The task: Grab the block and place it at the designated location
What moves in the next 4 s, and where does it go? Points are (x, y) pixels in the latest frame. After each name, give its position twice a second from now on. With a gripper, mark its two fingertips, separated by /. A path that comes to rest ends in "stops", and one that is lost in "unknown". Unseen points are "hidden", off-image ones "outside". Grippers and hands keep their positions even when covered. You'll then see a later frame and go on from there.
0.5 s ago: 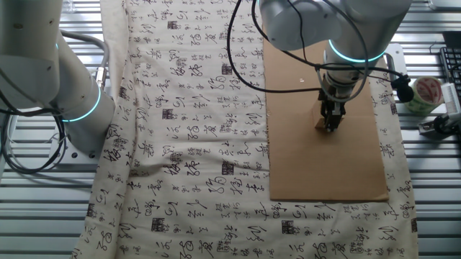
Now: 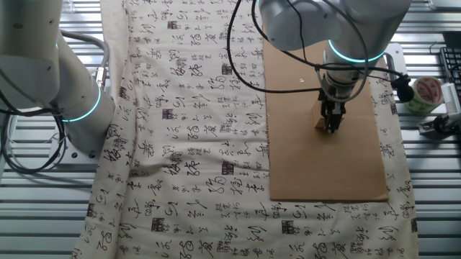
gripper: (325, 100)/(328, 127) (325, 96)/(329, 129) (326, 93)/(330, 126) (327, 88)/(331, 122) (327, 81)/(331, 116) (326, 86)/(331, 114) (324, 84)/(330, 113) (325, 81)/(328, 112) (324, 83)/(327, 108)

